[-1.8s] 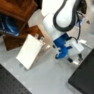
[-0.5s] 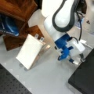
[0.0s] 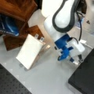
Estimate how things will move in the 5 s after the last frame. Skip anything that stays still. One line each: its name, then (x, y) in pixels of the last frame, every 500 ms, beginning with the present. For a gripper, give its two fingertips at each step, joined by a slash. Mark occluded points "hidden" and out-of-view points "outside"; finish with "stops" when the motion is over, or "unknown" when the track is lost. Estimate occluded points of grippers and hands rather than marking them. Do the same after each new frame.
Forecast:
black box lid: (89, 76) (89, 76) (89, 76) (90, 75) (91, 75) (92, 76) (92, 76) (92, 81) hidden hidden hidden
gripper: (76, 63)/(82, 62) (79, 63)/(80, 63) (79, 64)/(80, 64) (81, 62)/(81, 62) (84, 58)/(85, 57) (89, 55)/(90, 55) (92, 55)/outside outside outside outside outside

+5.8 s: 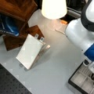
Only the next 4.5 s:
gripper: outside outside outside outside outside outside outside (77, 53)/(85, 48) (63, 43)/(71, 41) (57, 37)/(68, 42)

